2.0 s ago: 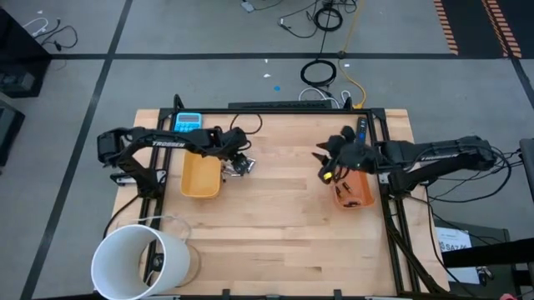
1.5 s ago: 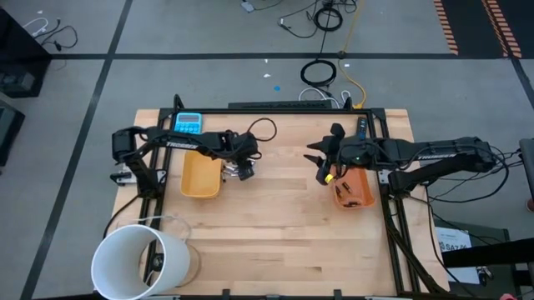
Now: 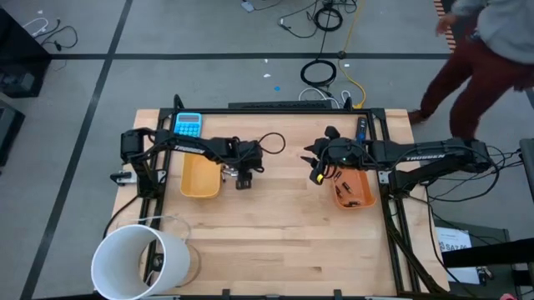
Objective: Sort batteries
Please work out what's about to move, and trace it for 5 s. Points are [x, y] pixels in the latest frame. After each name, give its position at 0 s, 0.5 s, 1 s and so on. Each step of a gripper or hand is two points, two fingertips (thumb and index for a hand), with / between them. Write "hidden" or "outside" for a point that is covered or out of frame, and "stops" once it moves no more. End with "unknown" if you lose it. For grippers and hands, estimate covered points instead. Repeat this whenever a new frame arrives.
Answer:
silver battery: hidden hidden hidden hidden [279, 181] [282, 192] [285, 200] [286, 203] hidden [270, 200] hidden
hand on the left: [443, 33]/[436, 35] [432, 41]/[426, 43] [435, 58]/[429, 60] [441, 76]/[435, 79] [446, 81]/[440, 84] [446, 85]/[440, 88] [445, 90]/[439, 93] [448, 89]/[443, 92] [451, 74]/[446, 77] [453, 76]/[447, 79] [453, 77]/[448, 82]
hand on the right: [516, 88]/[520, 91] [518, 92]/[521, 98] [524, 119]/[527, 124] outside outside outside outside outside outside outside outside
robot's left gripper: [251, 165]/[251, 176] [251, 165]/[252, 176] [256, 163]/[256, 167] [259, 170]/[259, 170] [260, 167]/[260, 167] [260, 187]/[261, 189] [262, 185]/[263, 193] [264, 194]/[266, 202] [264, 191]/[267, 203] [260, 190]/[264, 201] [255, 187]/[261, 196]
robot's right gripper: [301, 156]/[304, 149] [299, 163]/[301, 156] [288, 179]/[290, 171] [292, 177]/[294, 169] [299, 174]/[301, 166] [290, 207]/[291, 198] [289, 206]/[290, 198] [288, 205]/[288, 197] [284, 198]/[283, 190] [288, 197]/[288, 189] [288, 210]/[291, 202]

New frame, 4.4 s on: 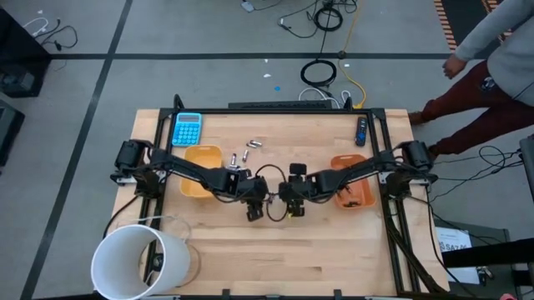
silver battery: [270, 200] hidden [290, 202] [287, 196] [285, 191] [284, 188] [283, 185] [282, 184] hidden hidden hidden
robot's left gripper: [260, 192]/[263, 203] [255, 187]/[261, 196] [256, 195]/[260, 205] [263, 193]/[267, 205] [278, 177]/[282, 191] [288, 170]/[290, 186] [279, 176]/[282, 190] [280, 180]/[281, 185] [280, 179]/[280, 179] [266, 185]/[267, 191] [254, 185]/[255, 197]
robot's right gripper: [286, 195]/[286, 187] [289, 208]/[291, 200] [294, 214]/[297, 206] [297, 217]/[299, 209] [294, 214]/[297, 206] stops

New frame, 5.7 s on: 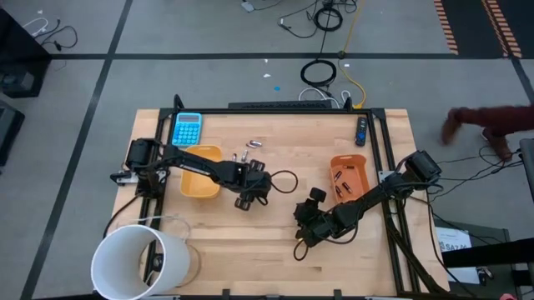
robot's left gripper: [260, 181]/[256, 191] [267, 177]/[263, 187] [267, 180]/[263, 190] [264, 185]/[263, 187] [264, 177]/[264, 179] [230, 177]/[231, 179] [213, 176]/[216, 183] [235, 150]/[239, 159] [252, 144]/[255, 152] [260, 139]/[263, 148] [257, 132]/[259, 139]
robot's right gripper: [294, 213]/[297, 205] [291, 216]/[294, 208] [291, 216]/[294, 208] [291, 216]/[294, 208] [292, 214]/[295, 206] [293, 213]/[296, 206] [291, 214]/[294, 206] [290, 215]/[293, 207] [283, 222]/[285, 214] [289, 227]/[290, 218] [290, 227]/[292, 219]

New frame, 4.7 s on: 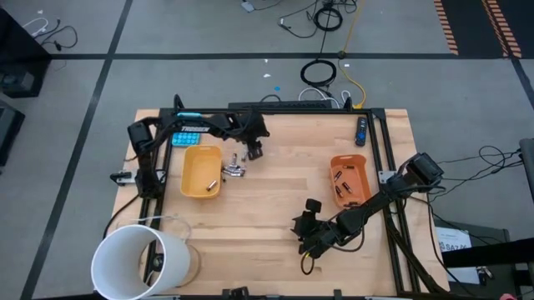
robot's left gripper: [258, 137]/[261, 145] [258, 137]/[260, 143] [256, 139]/[258, 148] [263, 143]/[264, 144] [271, 152]/[272, 154] [241, 178]/[242, 181] [213, 176]/[216, 181] [221, 168]/[226, 178] [236, 157]/[240, 167] [245, 148]/[249, 155] [243, 153]/[247, 160]
robot's right gripper: [291, 228]/[293, 220] [291, 228]/[293, 220] [291, 228]/[292, 220] [291, 228]/[293, 220] [288, 218]/[289, 210] [285, 210]/[285, 202] [284, 213]/[284, 205] [285, 222]/[286, 213] [283, 222]/[284, 214] [285, 227]/[285, 221] [290, 229]/[291, 222]

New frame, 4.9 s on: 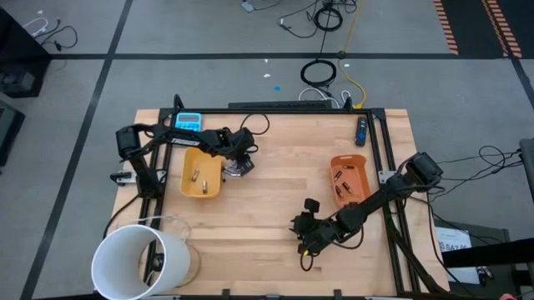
silver battery: [204, 187] [209, 187] [213, 186] [215, 187] hidden [213, 187] stops
robot's left gripper: [243, 152]/[247, 158] [245, 158]/[246, 160] [243, 158]/[244, 160] [213, 174]/[214, 176] [207, 165]/[212, 175] [240, 152]/[244, 163] [247, 143]/[250, 150] [250, 147]/[251, 155] [250, 153]/[251, 159] [251, 156]/[251, 157] [239, 165]/[239, 166]

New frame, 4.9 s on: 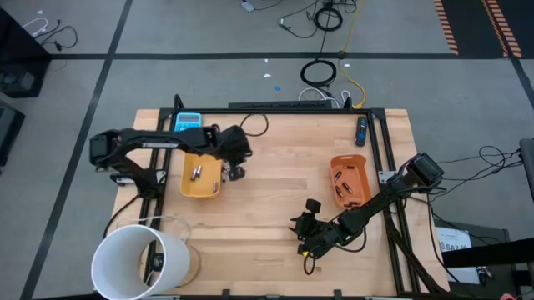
robot's left gripper: [245, 159]/[245, 160] [214, 174]/[215, 177] [225, 162]/[228, 171] [236, 173]/[237, 181] [237, 172]/[238, 180] [238, 172]/[239, 178] [237, 170]/[237, 179] [236, 175]/[236, 180] [237, 176]/[237, 179] [239, 171]/[239, 174] [222, 169]/[224, 172]

